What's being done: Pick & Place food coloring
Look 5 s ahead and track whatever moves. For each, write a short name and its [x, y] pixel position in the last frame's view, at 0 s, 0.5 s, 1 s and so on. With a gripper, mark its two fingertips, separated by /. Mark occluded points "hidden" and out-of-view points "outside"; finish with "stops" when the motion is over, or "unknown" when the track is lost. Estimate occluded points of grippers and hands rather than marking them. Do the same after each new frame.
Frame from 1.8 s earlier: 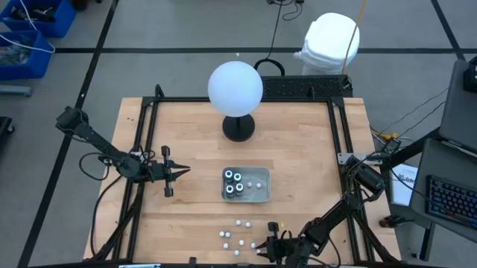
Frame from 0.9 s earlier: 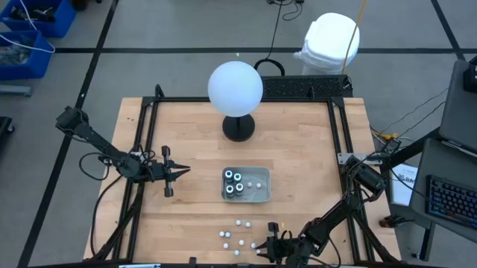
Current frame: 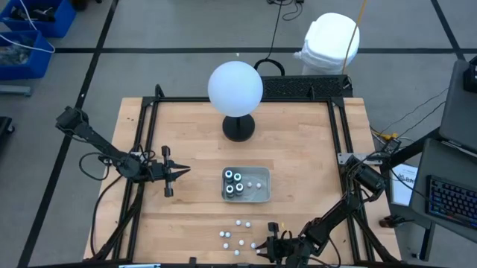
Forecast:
small white ball: [258, 251] [257, 252] [257, 254] [255, 240] [251, 205] [252, 188] [255, 190] stops
robot's right gripper: [256, 254]/[256, 250] [256, 254]/[256, 250] [256, 254]/[256, 250] [255, 258]/[254, 254] [247, 205]/[248, 201] [250, 190]/[251, 187] [252, 189]/[253, 186] [254, 195]/[255, 192] stops

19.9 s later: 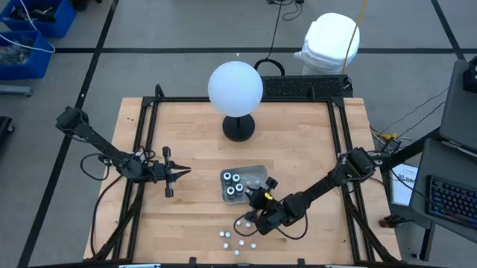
robot's left gripper: [192, 169]/[192, 171] [192, 169]/[192, 171] [192, 169]/[192, 171] [192, 169]/[192, 171] [192, 169]/[192, 171] [192, 169]/[192, 171] [192, 177]/[191, 179] [198, 197]/[198, 197] [214, 205]/[214, 205] [217, 190]/[217, 190] [219, 178]/[219, 178]
robot's right gripper: [246, 190]/[247, 188] [245, 188]/[247, 186] [245, 189]/[246, 186] [245, 190]/[246, 187] [244, 190]/[246, 187] [244, 191]/[247, 185] [249, 185]/[251, 180] [277, 173]/[277, 173] [282, 172]/[282, 172] [276, 172]/[276, 172] [268, 178]/[268, 178]

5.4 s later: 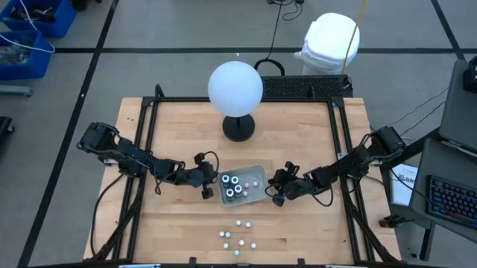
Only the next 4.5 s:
robot's left gripper: [220, 174]/[220, 174] [220, 172]/[220, 172] [222, 170]/[222, 170] [213, 182]/[213, 183] [216, 191]/[216, 192] [223, 190]/[223, 190] [223, 185]/[223, 185] [222, 186]/[222, 187] [217, 187]/[218, 191] [211, 192]/[211, 196]
robot's right gripper: [267, 180]/[267, 180] [267, 181]/[267, 181] [266, 184]/[266, 184] [268, 184]/[268, 184] [267, 183]/[267, 183] [266, 186]/[266, 186] [265, 192]/[265, 192] [265, 192]/[265, 192] [266, 193]/[266, 193] [271, 213]/[271, 213]

